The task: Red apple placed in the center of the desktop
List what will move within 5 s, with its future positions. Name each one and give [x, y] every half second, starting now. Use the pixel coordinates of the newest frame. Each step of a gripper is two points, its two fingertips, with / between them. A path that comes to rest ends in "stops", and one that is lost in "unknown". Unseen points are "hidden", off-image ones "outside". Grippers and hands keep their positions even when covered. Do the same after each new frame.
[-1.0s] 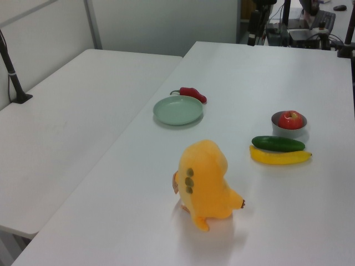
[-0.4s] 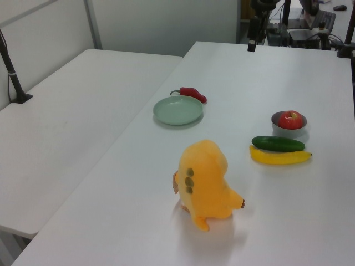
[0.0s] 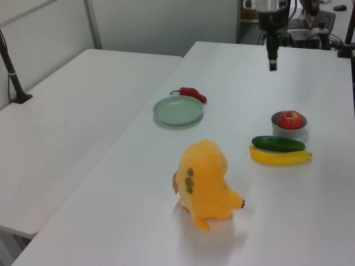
red apple: [291, 121] [291, 121] [291, 121] [291, 121] [291, 121] [291, 120] [291, 101] [280, 80] [258, 78] [236, 104] [233, 110]
gripper: [272, 60]/[271, 70] [290, 83]/[296, 93] [293, 106]/[300, 118] [287, 115]/[294, 128] [287, 116]/[293, 128] [288, 116]/[293, 126] [289, 96]/[295, 105] [281, 71]/[286, 79] [255, 72]/[257, 80] [236, 100]/[236, 108] [234, 106]/[234, 115]

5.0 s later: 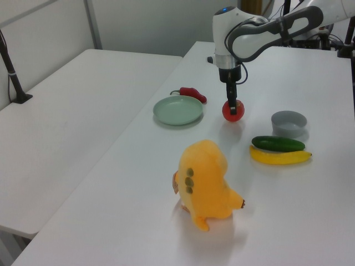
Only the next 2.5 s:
gripper: [233, 106]/[234, 114] [232, 108]/[232, 116] [233, 106]/[232, 117] [232, 104]/[232, 116] [236, 68]/[233, 79] [269, 35]/[264, 45]

